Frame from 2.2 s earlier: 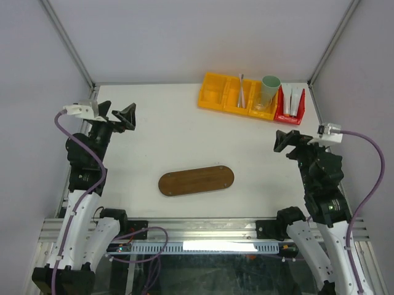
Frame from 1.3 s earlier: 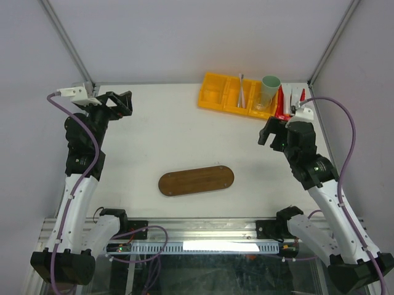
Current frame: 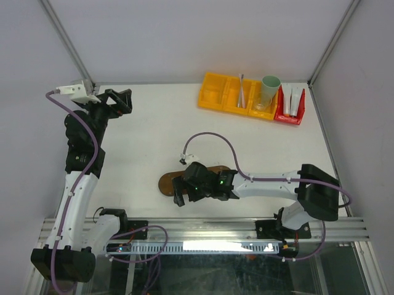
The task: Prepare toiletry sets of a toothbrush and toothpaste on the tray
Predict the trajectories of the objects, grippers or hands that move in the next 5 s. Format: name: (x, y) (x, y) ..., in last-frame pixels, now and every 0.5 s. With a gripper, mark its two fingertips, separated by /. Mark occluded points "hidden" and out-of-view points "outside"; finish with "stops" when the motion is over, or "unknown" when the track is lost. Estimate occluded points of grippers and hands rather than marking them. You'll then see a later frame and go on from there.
oval wooden tray: (196, 181) (196, 180) (196, 178) (192, 173) (188, 168) (187, 166) (186, 160) (187, 154) stops
robot's left gripper: (107, 93)/(129, 89) (108, 94)/(129, 90) (108, 94)/(130, 90) (108, 94)/(130, 90) (108, 94)/(130, 90) (107, 94)/(129, 90) (107, 94)/(129, 90) (107, 94)/(129, 90) (107, 94)/(129, 90) (109, 94)/(130, 90) (116, 95)/(136, 92)
robot's right gripper: (175, 201)/(193, 193) (175, 197)/(195, 194) (180, 195)/(200, 192) (180, 184)/(200, 182) (172, 185)/(192, 182) (156, 193)/(176, 188) (155, 178)/(174, 176) (161, 172)/(180, 168) (202, 152)/(224, 150) (252, 112)/(272, 120) (260, 95)/(273, 100)

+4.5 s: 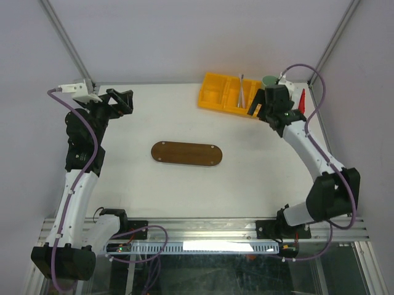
clear glass cup: (263, 101) (263, 101) (263, 101) (263, 101) (263, 100) (266, 94) (259, 105) (229, 133) (210, 151) stops
robot's left gripper: (109, 94)/(131, 90) (116, 95)/(136, 92) stops
robot's right gripper: (253, 110)/(273, 118) (260, 95)/(273, 100) (265, 103)/(273, 107) (268, 102)/(271, 104) (271, 103)/(271, 103) (278, 93)/(278, 93) (272, 106)/(272, 106) (230, 133)/(230, 133) (221, 146)/(221, 146) stops

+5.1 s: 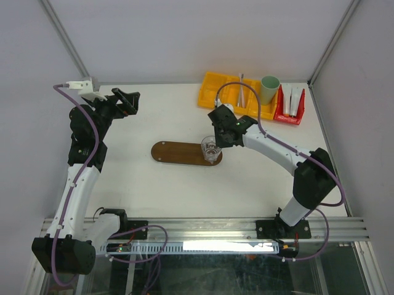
clear acrylic toothbrush holder: (213, 93) (213, 93) (213, 93) (213, 93) (213, 93) (213, 93) (213, 93) (212, 92) (214, 77) (233, 90) (231, 113)
robot's left gripper: (118, 95)/(138, 92) (118, 95)/(138, 92) (118, 95)/(138, 92) (119, 96)/(138, 93) (134, 100)/(150, 97) (141, 102)/(156, 99) (141, 102)/(156, 99) (141, 102)/(156, 99) (141, 102)/(156, 99) (143, 102)/(157, 99) (157, 102)/(170, 101)
robot's right gripper: (221, 145)/(221, 145) (221, 145)/(221, 145) (220, 145)/(223, 145) (227, 131)/(244, 131) (219, 103)/(235, 106) (217, 84)/(227, 86) (220, 88)/(224, 88) (222, 90)/(222, 90) (224, 70)/(224, 70) (246, 97)/(246, 97) (243, 116)/(243, 117)

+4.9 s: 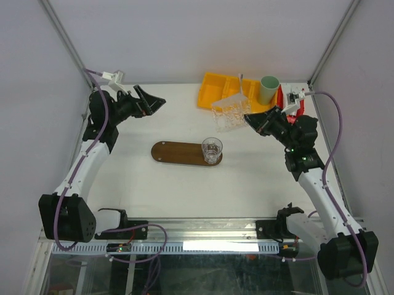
clear acrylic toothbrush holder: (231, 113) (224, 115) (217, 117) (210, 119) (209, 117) (207, 118) (200, 124) (190, 135) (181, 146) (184, 151) (185, 151)
robot's left gripper: (153, 102)/(165, 100) (168, 112)/(179, 113) (173, 121)/(189, 118) (179, 117)/(192, 114) (187, 116)/(198, 114) (191, 116)/(194, 115) (186, 113)/(188, 112) (167, 122)/(169, 122) (171, 139)/(173, 139) (175, 142)/(176, 142) (175, 143)/(177, 143)
robot's right gripper: (243, 115)/(243, 116) (235, 126)/(235, 126) (222, 125)/(222, 125) (222, 122)/(222, 122) (221, 119)/(221, 119) (218, 119)/(218, 119) (213, 113)/(223, 115) (253, 110)/(273, 115) (258, 116)/(281, 119) (258, 120)/(281, 123) (259, 120)/(281, 123)

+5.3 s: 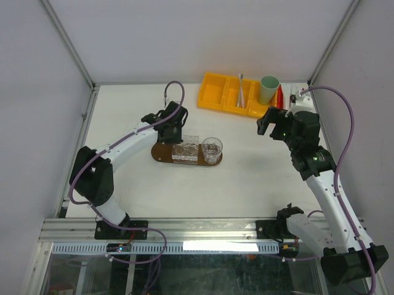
robot's left gripper: (176, 142)/(177, 142) (176, 140)/(178, 140) (174, 139)/(180, 139) (176, 139)/(179, 139) (174, 140)/(179, 140) (170, 135)/(181, 134) (167, 122)/(186, 121) (160, 107)/(183, 108) (149, 79)/(173, 79) (145, 92)/(169, 93) (139, 87)/(163, 88)
robot's right gripper: (259, 120)/(281, 123) (259, 121)/(281, 124) (259, 121)/(281, 123) (259, 121)/(281, 123) (259, 121)/(281, 123) (259, 121)/(281, 124) (258, 123)/(280, 126) (256, 124)/(278, 126) (255, 125)/(277, 128) (251, 127)/(272, 130) (254, 111)/(276, 117)

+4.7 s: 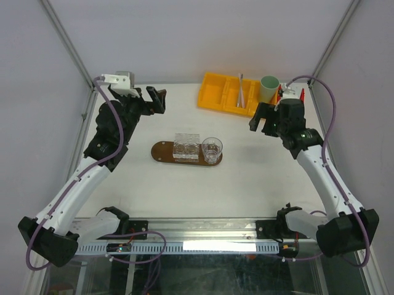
green cup: (268, 89) (268, 89) (268, 89) (268, 89) (267, 90) (264, 91) (258, 97) (255, 106) (256, 120) (256, 132) (257, 132)
robot's left gripper: (141, 88)/(165, 90) (139, 87)/(163, 89) (141, 88)/(166, 90) (144, 89)/(168, 92) (146, 90)/(170, 92) (146, 90)/(170, 93) (148, 91)/(172, 93) (162, 89)/(182, 92) (210, 125)/(227, 128) (234, 118)/(247, 120) (240, 124)/(249, 126)
robot's right gripper: (251, 123)/(272, 127) (254, 108)/(275, 114) (263, 88)/(280, 96) (271, 80)/(284, 87) (274, 86)/(277, 88) (276, 88)/(277, 88) (280, 73)/(281, 73) (268, 109)/(269, 109) (269, 125)/(270, 125) stops

